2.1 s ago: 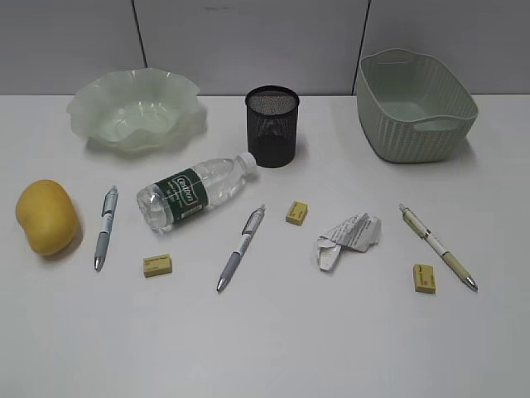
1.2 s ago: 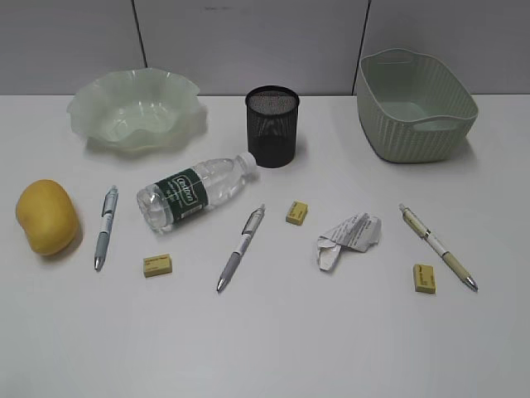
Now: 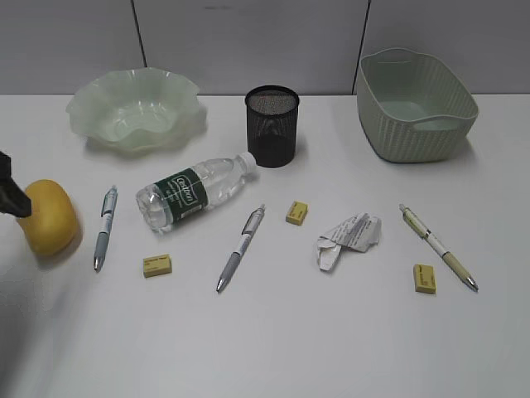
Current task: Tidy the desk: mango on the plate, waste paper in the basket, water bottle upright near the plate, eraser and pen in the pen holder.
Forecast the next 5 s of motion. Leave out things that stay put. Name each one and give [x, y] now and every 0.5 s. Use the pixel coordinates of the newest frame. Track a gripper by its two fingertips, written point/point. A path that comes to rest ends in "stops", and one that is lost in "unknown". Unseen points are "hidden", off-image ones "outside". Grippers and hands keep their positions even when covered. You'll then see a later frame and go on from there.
yellow mango: [47, 216] [47, 216] [51, 218] [45, 180] [33, 111] [75, 62] [127, 93] [139, 105] [132, 109] stops
robot's left gripper: outside/[22, 210] [13, 226]/[61, 204] [31, 241]/[77, 219] [34, 234]/[76, 215] [19, 155]/[61, 138] [51, 52]/[86, 33] [124, 105]/[154, 91] [123, 117]/[155, 104] [104, 84]/[138, 75] [49, 102]/[89, 101] [15, 119]/[59, 117]

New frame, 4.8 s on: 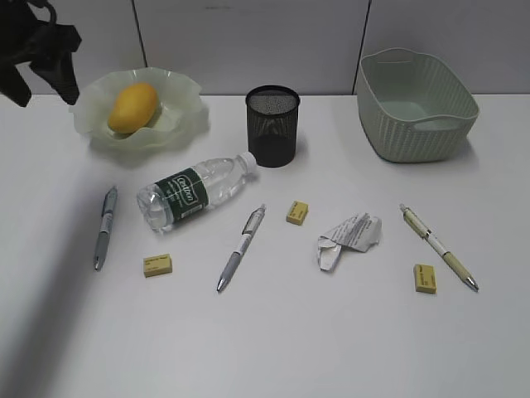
crumpled waste paper: [349, 239] [349, 239] [349, 239] [349, 239] [349, 239] [349, 239] [349, 239] [349, 239] [349, 239] [343, 235] [331, 205]
robot's left gripper: [27, 101]/[69, 100] outside/[46, 154] outside outside stops
robot's right gripper: outside outside outside outside outside outside [528, 150]/outside [372, 183]/[411, 185] [323, 215]/[371, 229] [323, 222]/[348, 232] [327, 197]/[333, 198]

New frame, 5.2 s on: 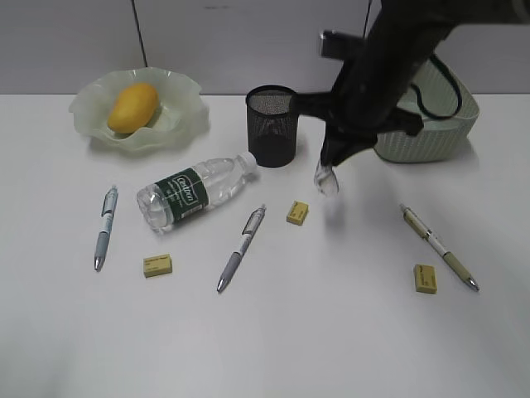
crumpled waste paper: [327, 175] [400, 59] [433, 58] [413, 92] [399, 110] stops
robot's left gripper: outside outside outside outside outside outside outside outside outside [18, 80]/[57, 87] [135, 97]/[166, 112]
robot's right gripper: [324, 157]/[330, 158] [407, 24]/[413, 24] [437, 32]/[442, 33] [400, 76]/[437, 81] [426, 32]/[469, 35] [473, 11]/[523, 12] outside outside outside outside outside

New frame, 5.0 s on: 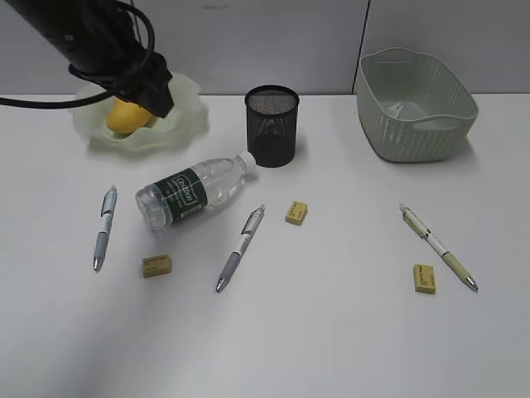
clear water bottle with green label: [195, 192] [195, 192] [195, 192] [195, 192] [193, 190] [168, 169] [99, 117] [23, 83] hidden [13, 104] [46, 124]
robot's left gripper: [132, 94]/[163, 108] [175, 132]/[207, 156] [175, 164]/[204, 189] [180, 176]/[206, 200] [181, 188]/[201, 207] [175, 173]/[196, 190] [116, 119]/[145, 130] outside/[16, 94] outside outside/[33, 100] [40, 141]/[74, 139]

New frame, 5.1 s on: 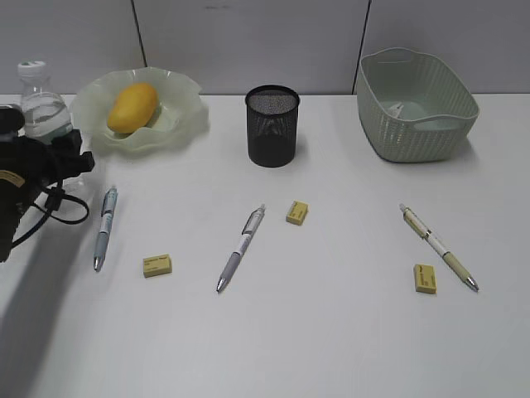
clear water bottle with green label: [52, 128] [63, 131] [60, 137] stops
robot's left gripper: [42, 140]/[76, 138] [53, 142]/[86, 140] [52, 147]/[94, 145] [40, 174]/[85, 173] [24, 176]/[71, 183] outside outside outside stops
robot's right gripper: outside outside outside outside outside outside outside outside outside outside [478, 200]/[517, 189]

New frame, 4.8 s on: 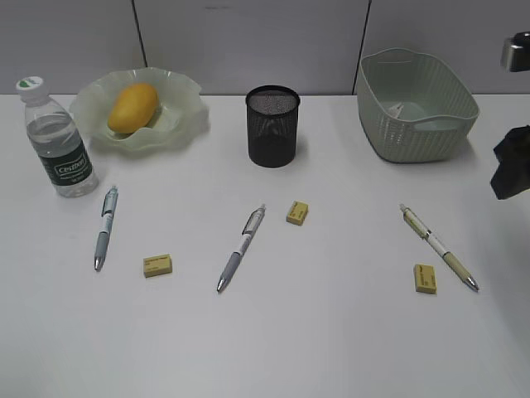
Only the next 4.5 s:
beige and white pen: [438, 247] [438, 247] [438, 247] [438, 247] [439, 248] [403, 215] [296, 62] [262, 19] [259, 76] [260, 113]
robot's right gripper: [501, 186]/outside [456, 231]/[491, 219] [433, 228]/[460, 220] [426, 247]/[452, 238] [432, 244]/[440, 241] [401, 215]/[408, 213] [274, 50]/[282, 48] [254, 0]/outside [254, 80]/[261, 78] [250, 91]/[272, 85]

